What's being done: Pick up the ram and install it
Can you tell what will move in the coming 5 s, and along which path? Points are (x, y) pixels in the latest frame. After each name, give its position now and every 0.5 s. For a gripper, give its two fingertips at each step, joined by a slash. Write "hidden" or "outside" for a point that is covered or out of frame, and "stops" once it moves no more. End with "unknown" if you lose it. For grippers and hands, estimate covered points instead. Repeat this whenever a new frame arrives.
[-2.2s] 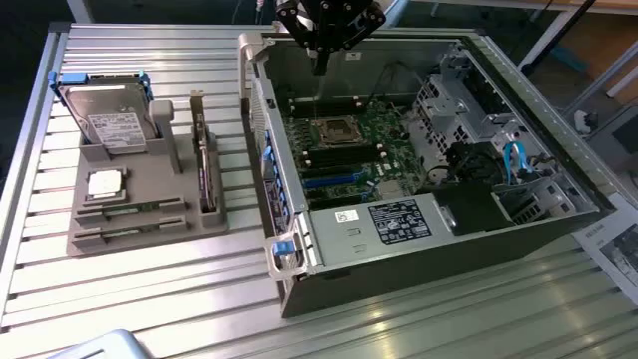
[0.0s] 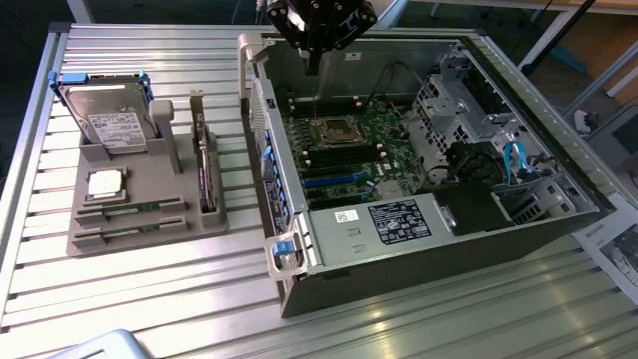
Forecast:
gripper: (288, 108)/(288, 108) (284, 108)/(284, 108) (276, 108)/(276, 108) (267, 107)/(267, 107) (260, 107)/(259, 107) (252, 107)/(252, 107) (242, 106)/(242, 106) (233, 106)/(233, 106) (221, 105)/(221, 105) (208, 104)/(208, 104) (196, 104)/(196, 104)

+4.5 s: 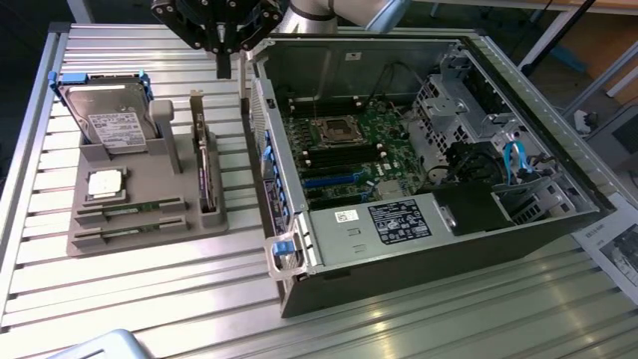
gripper: (208, 104)/(208, 104) (196, 104)/(196, 104) (180, 103)/(180, 103) (168, 102)/(168, 102) (154, 102)/(154, 102) (131, 101)/(131, 101) (113, 100)/(113, 100) (104, 99)/(104, 99) (104, 99)/(104, 99) (103, 100)/(103, 100) (100, 103)/(100, 103)

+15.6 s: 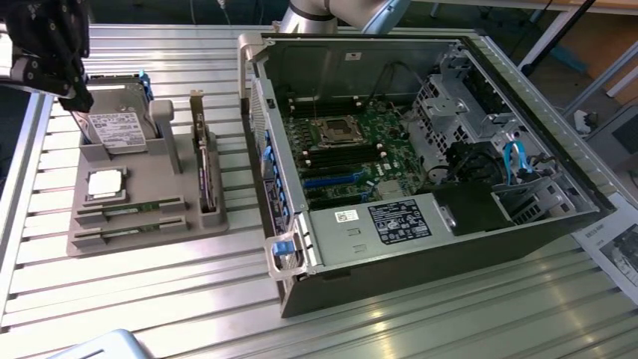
gripper: (77, 116)/(77, 116) (76, 116)/(76, 116) (75, 116)/(75, 116) (75, 116)/(75, 116) (75, 116)/(75, 116) (75, 116)/(75, 117) (71, 121)/(71, 121) (67, 125)/(67, 125) stops

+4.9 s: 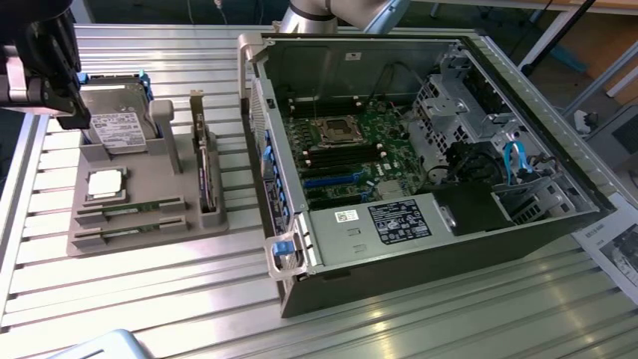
gripper: (67, 128)/(67, 128) (69, 131)/(69, 131) (74, 138)/(74, 139) (79, 147)/(78, 147) (82, 153)/(82, 154) (85, 158)/(85, 158) (88, 163)/(88, 163) (91, 168)/(91, 168) (93, 172)/(93, 172) (91, 175)/(91, 175) (84, 185)/(84, 185)

